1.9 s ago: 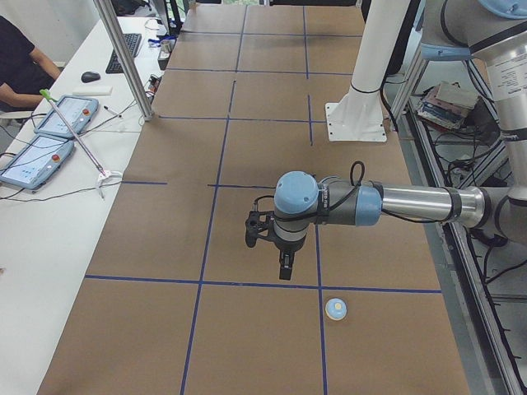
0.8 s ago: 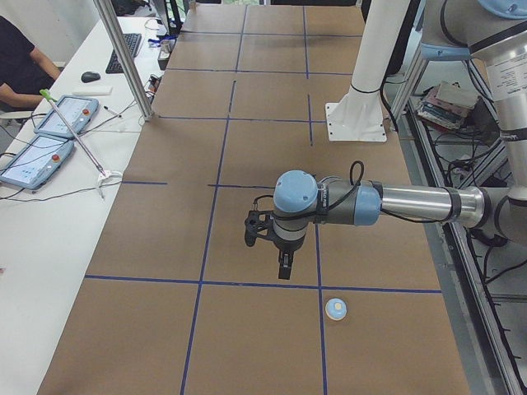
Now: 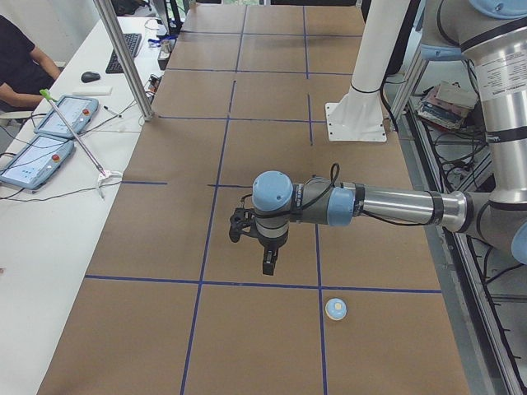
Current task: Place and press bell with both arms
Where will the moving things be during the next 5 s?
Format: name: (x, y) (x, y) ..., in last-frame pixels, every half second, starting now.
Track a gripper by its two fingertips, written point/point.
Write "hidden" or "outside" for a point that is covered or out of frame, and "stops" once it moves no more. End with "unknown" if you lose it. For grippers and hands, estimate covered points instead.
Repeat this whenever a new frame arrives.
small blue bell: (336, 309) (336, 309) (336, 309) (336, 309) (336, 309) (336, 309) (336, 309) (336, 309) (330, 299) (310, 266) (277, 206)
robot's left gripper: (271, 271)/(276, 243) (282, 285)/(288, 258) (305, 319)/(310, 291) (321, 323)/(326, 295) (332, 323)/(337, 296) (336, 324)/(341, 298) (335, 323)/(340, 297) (333, 322)/(338, 296) (332, 318)/(336, 299) (307, 277)/(312, 260) (261, 215)/(265, 199)

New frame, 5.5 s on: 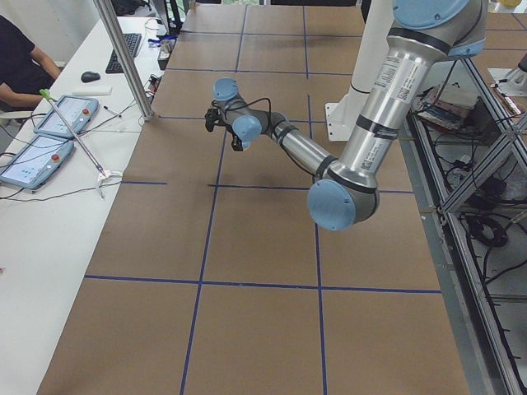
small blue bell: (243, 143) (244, 115) (248, 114) (249, 115) (249, 117) (249, 117) (249, 117) hidden hidden hidden hidden
robot's left gripper: (240, 152)/(242, 139) (242, 121)/(243, 112) (247, 121)/(248, 113) (247, 121)/(248, 113) (246, 123)/(248, 113) (233, 119)/(236, 107) (224, 120)/(226, 104) (223, 143)/(227, 125) (224, 178)/(231, 158) (226, 192)/(233, 172) (228, 196)/(235, 175)
robot's right gripper: (278, 6)/(276, 0) (277, 6)/(276, 0) (277, 6)/(276, 0) (278, 6)/(276, 0) (278, 6)/(276, 0) (277, 6)/(276, 0) (267, 14)/(267, 9) (252, 41)/(253, 36) (250, 81)/(255, 76) (247, 100)/(247, 100) (250, 110)/(250, 110)

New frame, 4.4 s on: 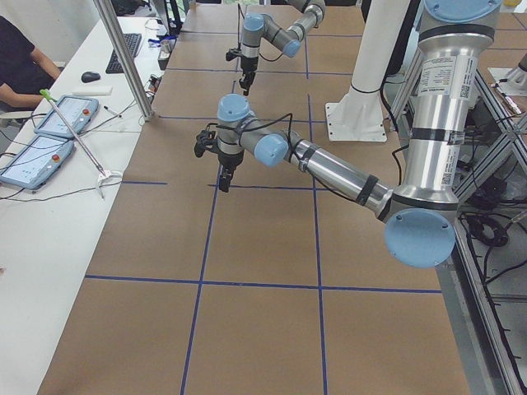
robot's left gripper: (225, 191)/(232, 171) (228, 196)/(234, 175) (228, 196)/(235, 175) (228, 196)/(235, 175) (229, 200)/(236, 180) (223, 216)/(233, 195) (224, 241)/(237, 218) (240, 267)/(252, 240) (257, 293)/(264, 264) (260, 286)/(265, 256) (260, 278)/(266, 249)
robot's right gripper: (247, 97)/(248, 96) (249, 109)/(249, 109) (251, 114)/(251, 114) (245, 104)/(245, 104) (244, 72)/(244, 72) (246, 39)/(249, 36) (257, 14)/(259, 9) (273, 10)/(271, 4) (278, 10)/(275, 4) stops

